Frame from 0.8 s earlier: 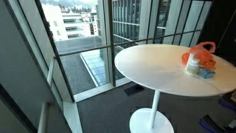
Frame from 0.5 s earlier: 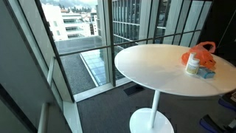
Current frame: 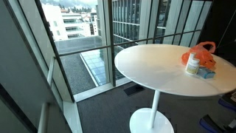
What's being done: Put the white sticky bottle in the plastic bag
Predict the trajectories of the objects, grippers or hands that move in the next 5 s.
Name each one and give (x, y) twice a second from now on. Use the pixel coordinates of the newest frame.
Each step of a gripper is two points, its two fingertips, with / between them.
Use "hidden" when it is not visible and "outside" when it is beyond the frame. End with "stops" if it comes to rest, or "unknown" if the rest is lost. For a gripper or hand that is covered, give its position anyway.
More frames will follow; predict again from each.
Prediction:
white bottle with yellow label: (192, 66) (192, 66) (192, 66) (192, 66) (192, 66) (192, 66) (192, 66) (192, 66) (192, 67) (191, 66) (191, 55)
black robot gripper: outside (218, 13)/(232, 13) (215, 24)/(229, 25) (212, 36)/(226, 37) (208, 41)/(223, 42) (202, 44)/(217, 44) (195, 50)/(210, 49) (191, 57)/(205, 55) (189, 61)/(200, 59) (189, 61)/(198, 59) (190, 50)/(198, 48)

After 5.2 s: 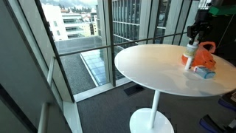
white bottle with yellow label: (191, 49) (197, 39) (206, 35) (213, 38) (212, 44) (212, 45) (206, 47) (202, 50) (201, 53) (200, 55) (200, 56)
black robot gripper: (191, 44)/(199, 42) (197, 33)/(205, 31) (206, 30)/(215, 28) (212, 33)/(222, 31) (211, 39)/(221, 37) (211, 41)/(220, 39) (205, 42)/(214, 40) (200, 45)/(209, 44) (199, 49)/(208, 47) (199, 51)/(208, 49) (199, 52)/(207, 51)

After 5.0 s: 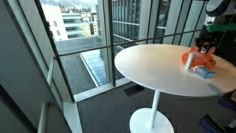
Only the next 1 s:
black robot gripper: (199, 52)/(207, 51) (195, 49)/(211, 48) (196, 42)/(212, 41)

